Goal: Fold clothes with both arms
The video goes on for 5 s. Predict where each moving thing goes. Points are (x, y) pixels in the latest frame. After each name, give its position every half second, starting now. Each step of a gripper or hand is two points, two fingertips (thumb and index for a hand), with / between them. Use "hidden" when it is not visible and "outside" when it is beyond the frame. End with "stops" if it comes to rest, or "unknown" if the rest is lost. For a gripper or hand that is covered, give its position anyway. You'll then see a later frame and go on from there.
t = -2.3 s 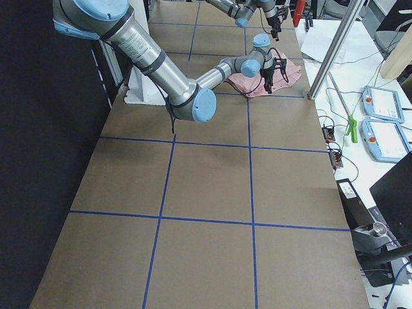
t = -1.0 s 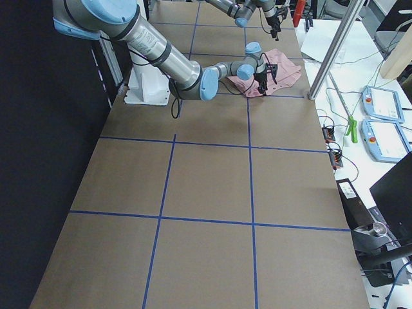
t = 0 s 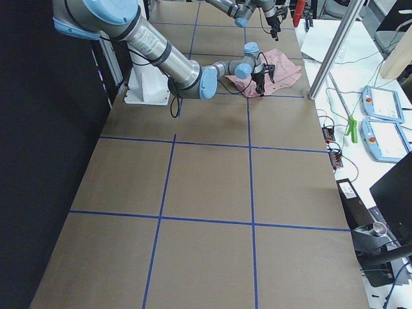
pink shirt: (266, 75) (265, 74) (264, 74) (259, 83) (253, 94) (248, 96) stops
robot's right gripper: (263, 93)/(262, 96) (262, 96)/(262, 96) (260, 91)/(260, 91) (248, 102)/(248, 102) (230, 109)/(230, 109) (221, 109)/(221, 109) (221, 107)/(221, 110) (226, 91)/(225, 100) (223, 93)/(224, 99) (218, 101)/(221, 105) (212, 102)/(215, 105)

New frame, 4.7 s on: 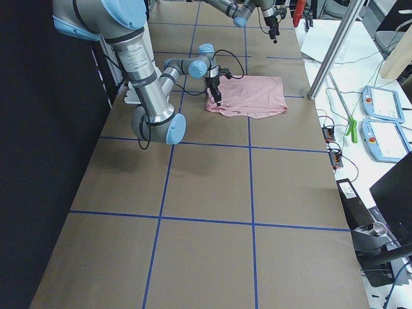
robot's left gripper: (278, 37)/(275, 44) (278, 37)/(275, 44) (278, 37)/(275, 44) (277, 38)/(275, 45) (277, 38)/(275, 45) (277, 38)/(274, 45) (276, 41)/(273, 48) (275, 41)/(272, 48) (275, 42)/(272, 49) (270, 43)/(268, 49) (242, 54)/(241, 57)
robot's right gripper: (217, 103)/(219, 106) (211, 102)/(213, 105) (210, 104)/(211, 106) (212, 104)/(214, 106) (212, 104)/(214, 106) (212, 105)/(214, 107) (213, 106)/(213, 106) (212, 108)/(212, 108) (205, 110)/(205, 110) (213, 95)/(215, 103) (218, 85)/(217, 99)

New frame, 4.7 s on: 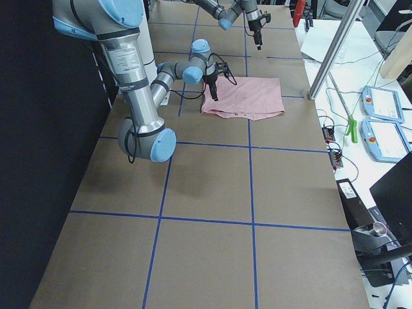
robot's left gripper: (262, 46)/(260, 51) (230, 60)/(230, 62) (215, 73)/(215, 76) (212, 75)/(212, 79) (208, 76)/(208, 80) stops
robot's right gripper: (215, 90)/(216, 101) (220, 85)/(217, 99) (221, 85)/(219, 99) (221, 86)/(218, 99) (221, 86)/(219, 99) (221, 86)/(219, 100) (219, 90)/(214, 102) (209, 97)/(203, 106) (208, 102)/(202, 110) (207, 104)/(202, 109) (207, 104)/(206, 105)

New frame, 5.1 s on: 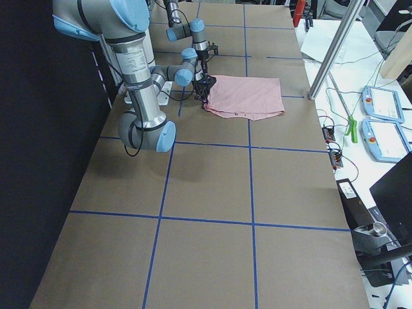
pink shirt: (244, 97) (232, 94) (222, 91) (225, 93) (229, 94) (232, 95) stops
robot's left gripper: (207, 79)/(207, 79) (201, 66)/(201, 66) (198, 49)/(198, 49) (226, 57)/(226, 57) (242, 65)/(242, 65) (245, 69)/(245, 69) (249, 62)/(248, 64) (254, 47)/(251, 54) (254, 47)/(251, 53) (252, 49)/(250, 55) (240, 70)/(240, 78)
robot's right gripper: (207, 104)/(207, 104) (203, 91)/(202, 91) (197, 80)/(197, 80) (226, 84)/(226, 85) (244, 93)/(244, 93) (245, 96)/(245, 96) (246, 92)/(243, 97) (232, 83)/(231, 93) (241, 95)/(241, 103) (260, 96)/(260, 104) (263, 90)/(264, 99)

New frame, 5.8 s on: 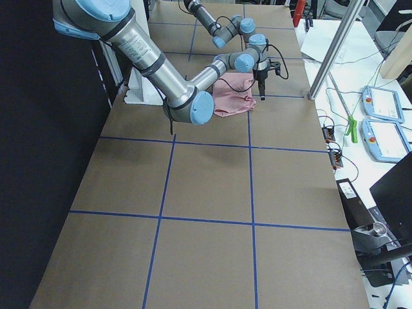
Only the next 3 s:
green-handled reacher stick: (346, 112) (346, 112) (346, 112) (346, 112) (348, 111) (358, 106) (363, 104)
human hand: outside outside outside outside (361, 121)/(357, 126) (372, 120)/(366, 122) (377, 119)/(370, 120)
robot's left gripper: (256, 64)/(256, 73) (261, 44)/(258, 51) (256, 5)/(250, 14) outside outside stops
robot's right gripper: (262, 91)/(263, 100) (261, 100)/(264, 111) (256, 132)/(264, 147) (220, 183)/(225, 204) (207, 197)/(209, 220) stops

